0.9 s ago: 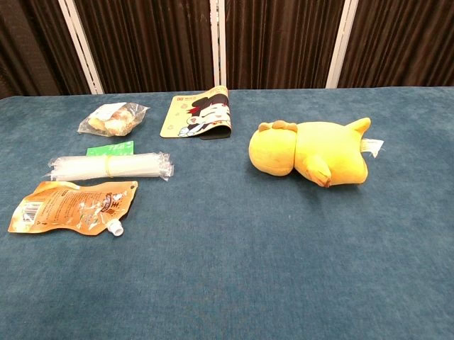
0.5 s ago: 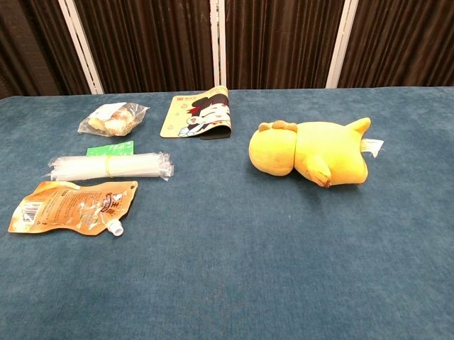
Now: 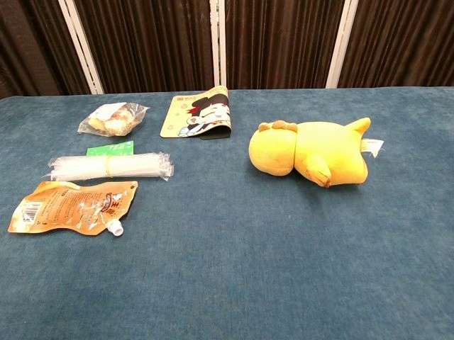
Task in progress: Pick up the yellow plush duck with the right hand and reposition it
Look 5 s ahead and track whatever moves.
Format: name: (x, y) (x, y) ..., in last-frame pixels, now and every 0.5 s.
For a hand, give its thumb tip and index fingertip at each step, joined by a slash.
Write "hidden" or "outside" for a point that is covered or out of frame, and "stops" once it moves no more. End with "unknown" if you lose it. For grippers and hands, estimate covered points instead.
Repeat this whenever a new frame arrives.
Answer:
yellow plush duck: (310, 152) (310, 152) (310, 152) (310, 152) (310, 152) (311, 152) (312, 152) (311, 152) (311, 153) (320, 148) (326, 150)
right robot hand: outside outside (453, 97)/(420, 53) (381, 104)/(352, 71) (314, 132)/(292, 101) (302, 156)/(280, 120) (318, 162)/(298, 125) (321, 152)/(304, 115) (298, 166)/(278, 127) (323, 159)/(307, 120) (342, 156)/(327, 123)

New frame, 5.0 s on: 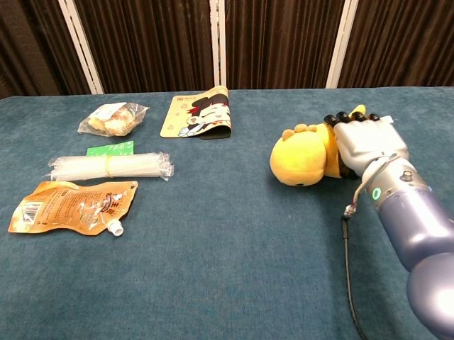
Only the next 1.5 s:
yellow plush duck: (326, 150) (307, 156) (321, 149) (322, 156)
right robot hand: (342, 156)/(327, 123) (302, 164)/(283, 131) (314, 131)/(291, 98) (389, 137)/(365, 75)

